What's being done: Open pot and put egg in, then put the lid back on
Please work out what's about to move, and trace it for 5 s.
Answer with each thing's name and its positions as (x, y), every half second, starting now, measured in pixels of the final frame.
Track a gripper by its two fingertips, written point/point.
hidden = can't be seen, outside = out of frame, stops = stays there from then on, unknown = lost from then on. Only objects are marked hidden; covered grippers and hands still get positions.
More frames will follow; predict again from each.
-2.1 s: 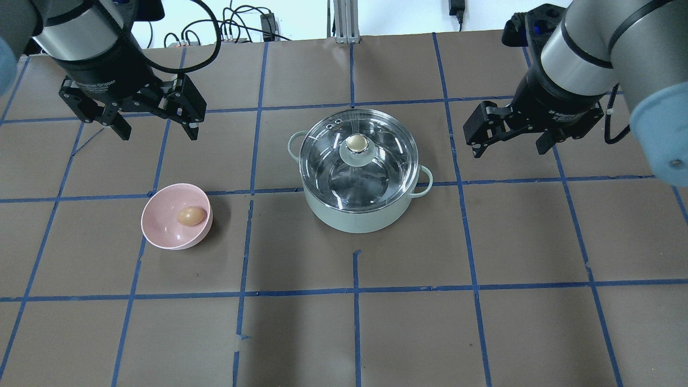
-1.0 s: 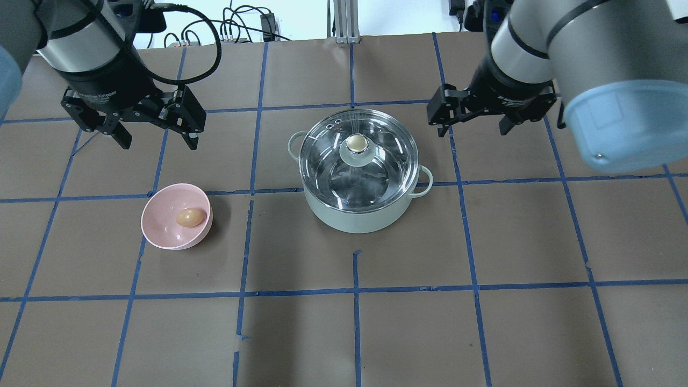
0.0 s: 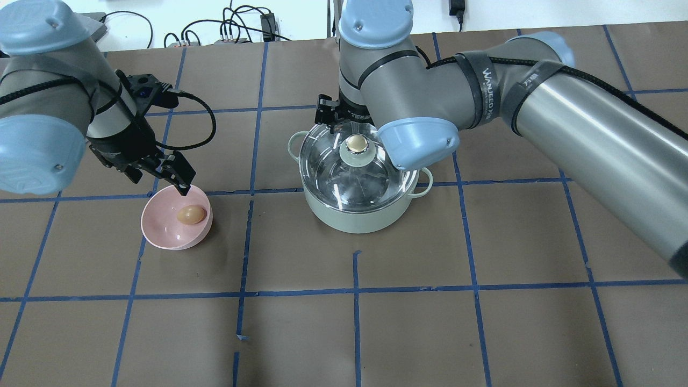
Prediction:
robot's left gripper: (142, 179)/(186, 190) (139, 189)/(176, 205) (147, 194)/(179, 212) (155, 193)/(183, 215) (157, 194)/(181, 218) (160, 202)/(187, 225) (162, 203)/(188, 227) (167, 202)/(186, 230) (169, 201)/(184, 232) stops
robot's right gripper: (336, 128)/(382, 133) (340, 135)/(381, 139) (343, 141)/(380, 145) (347, 145)/(377, 148) (348, 144)/(374, 147) (348, 144)/(372, 147) (345, 143)/(369, 147) (348, 138)/(372, 142) (352, 131)/(375, 136) stops

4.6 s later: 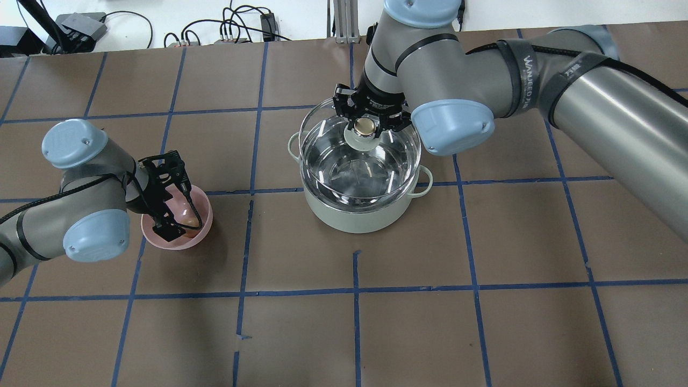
glass pot lid: (360, 147) (359, 147) (362, 144) (377, 135) (395, 129) (416, 125) (436, 124) (456, 127) (461, 126) stops
robot's left gripper: (170, 201)/(182, 233) (172, 201)/(181, 234) (175, 199)/(183, 232) (179, 200)/(186, 234) (189, 198)/(195, 232) (192, 200)/(199, 231) (191, 200)/(199, 231) (190, 201)/(198, 232) (189, 202)/(197, 232) stops
robot's right gripper: (353, 126)/(377, 133) (351, 127)/(375, 134) (356, 124)/(379, 132) (377, 112)/(400, 123) (393, 104)/(415, 117) (422, 99)/(445, 113) (437, 96)/(459, 112) (461, 100)/(483, 114) (466, 97)/(489, 112) (468, 99)/(492, 114) (469, 101)/(493, 116)

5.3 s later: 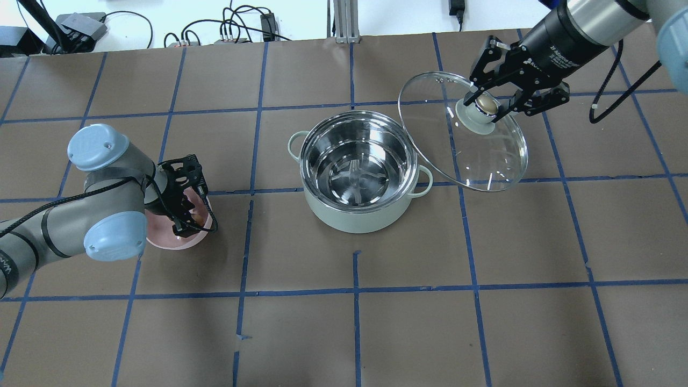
brown egg: (193, 220) (193, 220) (192, 219) (189, 217) (195, 204) (201, 191) (215, 174) (275, 162) (315, 155) (334, 150) (347, 145)
robot's left gripper: (191, 208)/(199, 231) (192, 212)/(198, 227) (190, 211)/(196, 226) (188, 210)/(194, 225) (180, 205)/(186, 220) (177, 193)/(187, 206) (217, 158)/(232, 169) (271, 151)/(290, 158) (311, 143)/(330, 147) (329, 142)/(348, 145) (341, 134)/(359, 137)

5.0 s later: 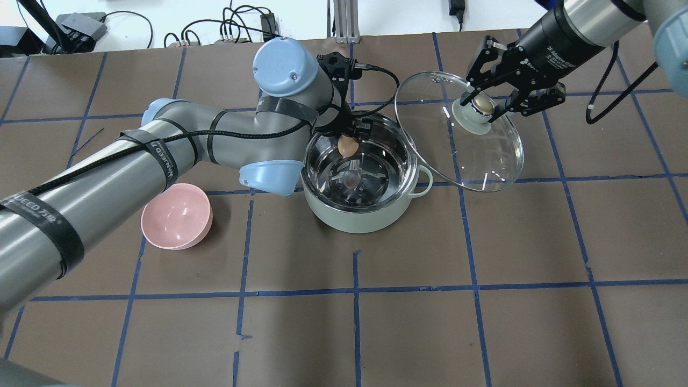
brown egg: (347, 145) (359, 145) (362, 143) (369, 147) (374, 149) (375, 148) stops
glass pot lid: (459, 131) (460, 131) (467, 132) (479, 136) (461, 143) (442, 152) (367, 144) stops
robot's left gripper: (341, 134)/(359, 137) (353, 134)/(371, 136) (354, 131)/(372, 134) (347, 124)/(377, 128) (307, 106)/(349, 109) (235, 110)/(284, 111) (183, 117)/(240, 122) (150, 124)/(209, 127) (121, 123)/(182, 127) (122, 112)/(184, 118) (128, 114)/(189, 120)
robot's right gripper: (464, 102)/(488, 117) (464, 102)/(488, 117) (472, 104)/(497, 118) (482, 107)/(508, 121) (465, 113)/(491, 126) (442, 123)/(468, 136) (369, 119)/(392, 133) (330, 122)/(352, 135) (338, 124)/(360, 136) (358, 122)/(380, 133) (364, 122)/(386, 133)

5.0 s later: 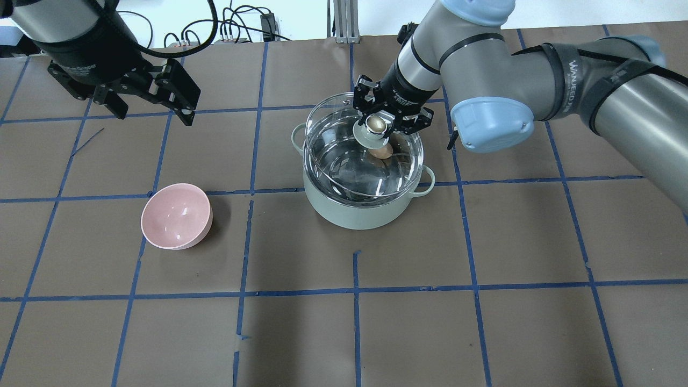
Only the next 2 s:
glass pot lid: (364, 145) (362, 150) (355, 157) stops
robot's right gripper: (364, 122)/(386, 133) (363, 125)/(386, 137) (361, 127)/(392, 143) (389, 118)/(429, 134) (483, 130)/(539, 139)

